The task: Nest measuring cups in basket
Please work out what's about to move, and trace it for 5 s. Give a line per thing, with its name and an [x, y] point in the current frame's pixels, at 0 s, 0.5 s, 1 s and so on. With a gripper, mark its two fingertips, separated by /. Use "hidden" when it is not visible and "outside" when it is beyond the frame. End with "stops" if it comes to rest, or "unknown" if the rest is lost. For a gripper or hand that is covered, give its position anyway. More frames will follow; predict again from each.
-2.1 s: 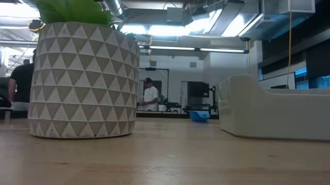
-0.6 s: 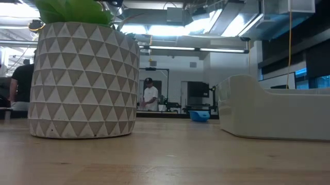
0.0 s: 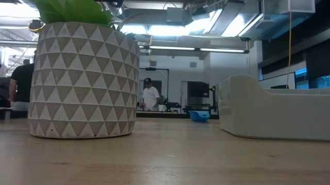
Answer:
purple measuring cup: [113, 1] [113, 1] [112, 2] [130, 5] [148, 7] [154, 29] [155, 26] [156, 22] [157, 16] [157, 14] [160, 17]
left gripper: outside outside outside outside [127, 16]/[124, 22] [135, 33]/[132, 38] [137, 30]/[133, 35] [139, 26]/[136, 32] [140, 16]/[138, 22] stops
right gripper: outside outside outside outside outside outside [163, 9]/[192, 14] [163, 6]/[190, 14] [163, 7]/[189, 20] [163, 8]/[186, 21] [171, 12]/[179, 16]

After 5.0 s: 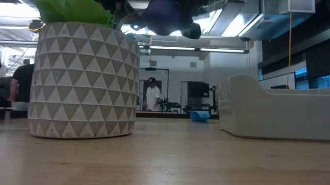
purple measuring cup: [160, 17] [160, 18] [161, 18] [164, 17] [181, 13] [199, 8] [232, 15] [265, 23] [279, 42] [290, 64] [298, 82]
left gripper: [142, 17]/[139, 23] [142, 17]/[139, 23] [143, 16]/[138, 23] [144, 15]/[132, 23] [144, 16]/[124, 23] [144, 16]/[117, 22] outside outside outside outside outside
right gripper: [171, 12]/[179, 16] [173, 14]/[178, 16] [173, 14]/[179, 16] [176, 13]/[182, 16] [192, 9]/[197, 11] [207, 4]/[213, 6] [236, 11]/[242, 13] [265, 18]/[271, 19] [273, 39]/[276, 40] [276, 63]/[275, 64] [279, 82]/[273, 83]

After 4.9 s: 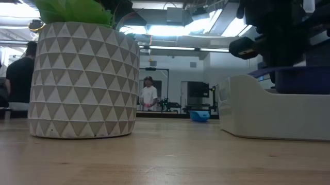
purple measuring cup: [298, 82] [295, 81] [294, 81] [293, 81] [293, 81] [296, 100] [296, 105] stops
right gripper: [279, 82]/[274, 83] [277, 81]/[272, 82] [276, 81]/[270, 81] [274, 81]/[268, 81] [274, 80]/[268, 81] [283, 81]/[266, 82] [265, 51]/[248, 55] [243, 31]/[229, 37] [238, 27]/[225, 34] stops

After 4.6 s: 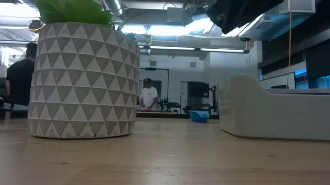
left gripper: outside outside outside outside outside outside [41, 27]/[59, 26] [16, 55]/[41, 40] [6, 69]/[37, 45] [20, 60]/[37, 48] [20, 87]/[33, 75]

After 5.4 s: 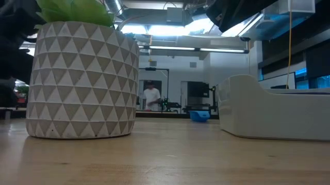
left gripper: [16, 102]/[37, 86] [18, 102]/[37, 85] [19, 102]/[37, 84] [17, 102]/[37, 86] [16, 102]/[37, 86] [17, 101]/[37, 86] [19, 97]/[36, 73] [12, 78]/[30, 72] outside outside outside
right gripper: [235, 26]/[222, 33] [235, 26]/[222, 33] [235, 26]/[222, 33] [235, 26]/[222, 33] [235, 26]/[222, 33] [235, 26]/[222, 33] [235, 26]/[222, 33] [233, 25]/[220, 32] [231, 21]/[220, 26] outside outside

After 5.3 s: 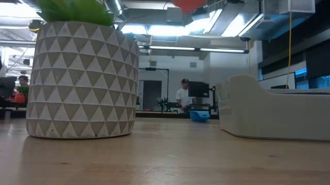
coral red measuring cup: [188, 1] [195, 24] [210, 2] [206, 0] hidden hidden hidden hidden hidden hidden hidden

